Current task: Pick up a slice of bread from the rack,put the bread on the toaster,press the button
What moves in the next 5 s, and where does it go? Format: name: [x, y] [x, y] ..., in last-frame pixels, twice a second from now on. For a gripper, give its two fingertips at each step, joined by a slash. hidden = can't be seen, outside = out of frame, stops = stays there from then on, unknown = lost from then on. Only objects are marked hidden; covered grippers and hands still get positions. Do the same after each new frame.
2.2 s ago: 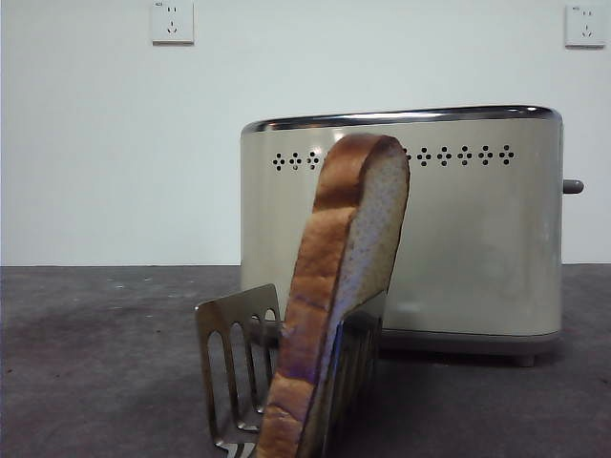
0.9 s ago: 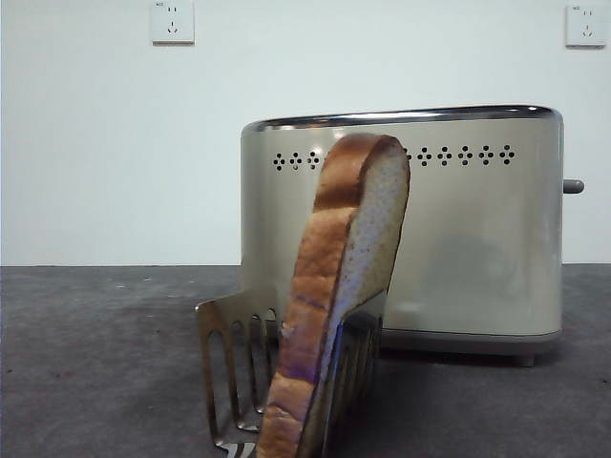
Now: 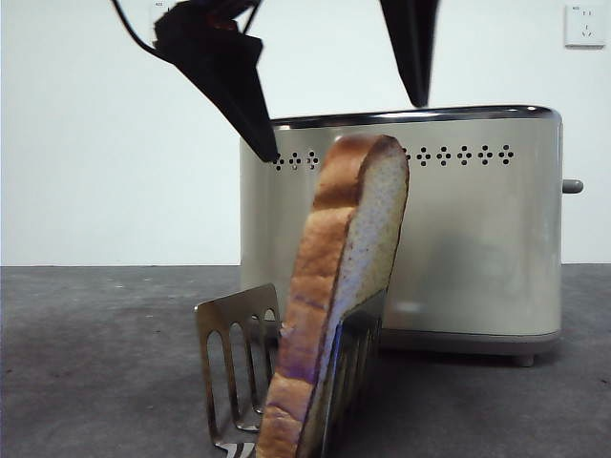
slice of bread: [334, 303] [333, 303] [302, 251] [286, 127] [322, 8] [378, 26] [378, 62] [373, 99] [386, 117] [396, 124] [396, 124]
left gripper: [271, 159]/[420, 105] [306, 205]/[412, 188] [305, 160]/[339, 158] [286, 124]/[311, 120] outside outside [357, 16]/[362, 15] [363, 57]/[368, 56] [386, 78]/[384, 89] [401, 84]/[393, 104] outside

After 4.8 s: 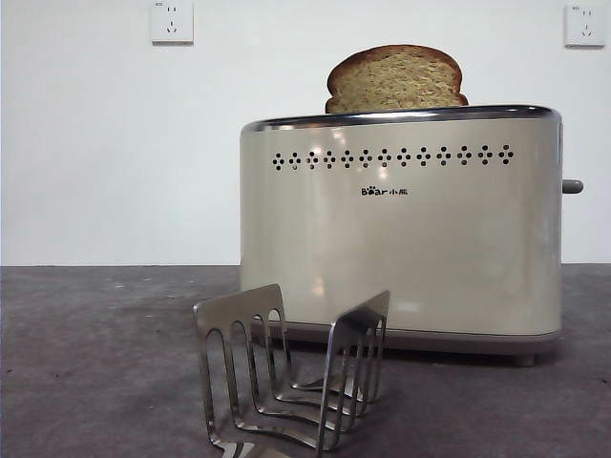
slice of bread: [396, 124] [396, 124] [397, 145] [397, 170] [397, 186] [397, 187] [397, 188] [397, 182] [397, 130] stops
gray toaster lever: [573, 186] [573, 186] [573, 207] [572, 236] [571, 256] [571, 257] [571, 256] [571, 238] [573, 191] stops
right gripper: outside [587, 122]/[591, 128] [568, 178]/[571, 184] [561, 221]/[564, 226] [559, 239]/[561, 244] [559, 240]/[561, 246] [561, 240]/[564, 245] [574, 226]/[577, 231] [588, 16]/[592, 21] outside outside

